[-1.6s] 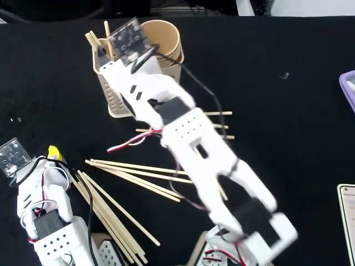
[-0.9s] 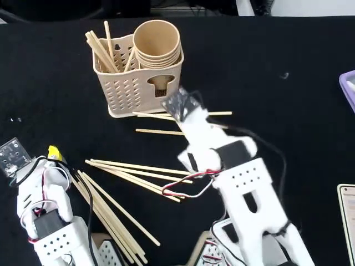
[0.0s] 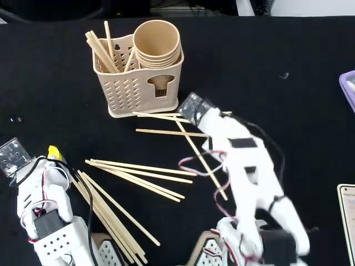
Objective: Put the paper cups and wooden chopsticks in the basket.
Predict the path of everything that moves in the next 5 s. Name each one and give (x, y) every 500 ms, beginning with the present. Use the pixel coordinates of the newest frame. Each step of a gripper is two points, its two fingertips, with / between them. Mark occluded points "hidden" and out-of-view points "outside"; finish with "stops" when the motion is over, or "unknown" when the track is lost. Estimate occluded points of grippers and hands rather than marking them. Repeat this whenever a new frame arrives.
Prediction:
wooden chopstick: (180, 120) (180, 120) (180, 127) (181, 147) (201, 153) (233, 151) (241, 154) (237, 155) (233, 152) (227, 138) (152, 70)
wooden chopstick: (185, 134) (184, 135) (184, 139) (187, 154) (204, 163) (232, 159) (238, 161) (235, 160) (232, 154) (225, 140) (150, 77)
right gripper: (209, 142)/(220, 129) (209, 138)/(216, 125) (209, 142)/(213, 134) (210, 161)/(213, 158) (226, 172)/(229, 169) (249, 173)/(254, 169) (240, 164)/(250, 157) (230, 155)/(239, 148) (228, 149)/(232, 145) (223, 138)/(228, 135) (147, 81)/(157, 75)

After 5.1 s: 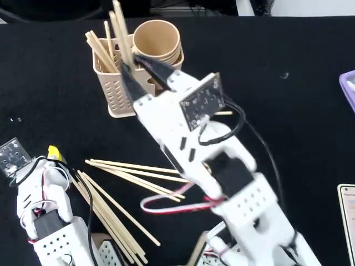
wooden chopstick: (128, 49) (110, 36) (101, 38) (108, 61) (109, 64) stops
wooden chopstick: (125, 57) (109, 42) (101, 41) (106, 63) (106, 67) stops
wooden chopstick: (144, 167) (144, 167) (144, 167) (144, 167) (144, 167) (144, 166) (145, 165) (144, 159) (127, 84) (102, 41) (103, 37)
wooden chopstick: (141, 172) (141, 172) (141, 172) (141, 172) (141, 172) (141, 170) (141, 168) (140, 161) (125, 86) (99, 43) (103, 44)
right gripper: (123, 62)/(134, 56) (101, 36)/(112, 31) (92, 31)/(103, 27) (103, 54)/(119, 48) (124, 154)/(133, 143) (130, 159)/(137, 150) (136, 164)/(141, 156) (142, 164)/(145, 158) (133, 99)/(139, 94) (96, 46)/(104, 39) (98, 44)/(103, 39)

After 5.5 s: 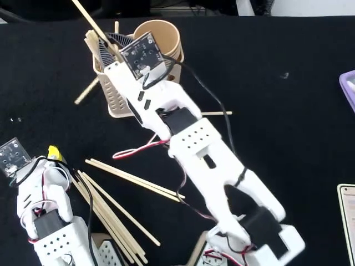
wooden chopstick: (109, 44) (114, 39) (120, 87) (96, 122) (98, 125) (98, 125) (95, 134) (117, 129) (149, 153) (155, 160) (141, 126)
left gripper: (47, 151)/(52, 146) (47, 151)/(52, 146) (47, 151)/(52, 146) (47, 151)/(52, 146) (44, 152)/(49, 147) (40, 154)/(44, 149) stops
right gripper: (99, 37)/(105, 33) (94, 17)/(100, 12) (93, 25)/(103, 21) (112, 57)/(128, 51) (129, 150)/(140, 141) (120, 149)/(130, 139) (120, 152)/(124, 148) (144, 151)/(148, 148) (172, 172)/(176, 167) (150, 164)/(158, 155) (130, 122)/(139, 114)

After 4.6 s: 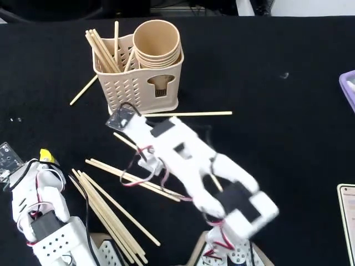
wooden chopstick: (155, 160) (138, 118) (120, 76) (103, 34) (99, 40) (105, 73) (105, 69) stops
left gripper: (39, 154)/(43, 150) (39, 154)/(43, 150) (39, 154)/(43, 150) (39, 154)/(43, 150) (39, 154)/(43, 150) (39, 154)/(43, 150) (46, 150)/(52, 146) (42, 124)/(49, 121) (42, 98)/(57, 95) (48, 84)/(67, 80) (58, 86)/(77, 83)
right gripper: (143, 161)/(152, 151) (127, 113)/(136, 105) (111, 65)/(119, 59) (94, 17)/(103, 13) (92, 31)/(100, 27) (100, 37)/(119, 25) (161, 132)/(181, 122) (180, 150)/(197, 143) (184, 154)/(200, 147) stops

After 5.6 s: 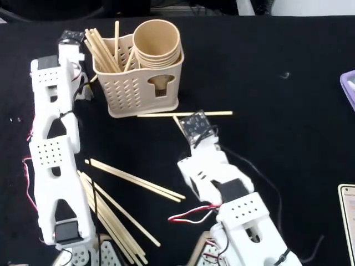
wooden chopstick: (99, 74) (87, 75) (67, 84) (64, 105) (68, 124) (69, 127) (69, 127) (69, 127) hidden (45, 38) (88, 26)
left gripper: (71, 89)/(89, 86) (70, 89)/(81, 87) (62, 95)/(67, 95) (54, 117)/(60, 118) (47, 142)/(56, 145) (55, 134)/(67, 137) (68, 117)/(83, 120) (72, 116)/(78, 119) (30, 40)/(38, 37) (30, 12)/(38, 8) (78, 1)/(86, 0)

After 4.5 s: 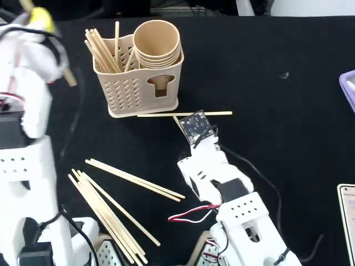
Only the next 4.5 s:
wooden chopstick: (45, 38) (88, 26) (109, 33) (116, 53) (115, 60) stops
wooden chopstick: (138, 178) (138, 178) (138, 178) (138, 178) (138, 178) (140, 176) (151, 166) (162, 156) (165, 160) (167, 171)
wooden chopstick: (133, 181) (133, 181) (133, 181) (133, 181) (133, 181) (135, 179) (146, 168) (158, 157) (161, 161) (164, 172)
left gripper: (30, 12)/(38, 8) (78, 1)/(86, 0) (96, 5)/(106, 2) (76, 31)/(90, 27) (40, 115)/(57, 112) (54, 156)/(72, 158) (52, 157)/(69, 158) (49, 158)/(66, 159) stops
right gripper: (184, 154)/(200, 147) (184, 154)/(200, 147) (184, 154)/(200, 147) (180, 160)/(196, 153) (164, 186)/(177, 176) (158, 196)/(167, 184) (164, 183)/(171, 176) (170, 171)/(176, 167) (173, 175)/(178, 171) (167, 181)/(175, 174)

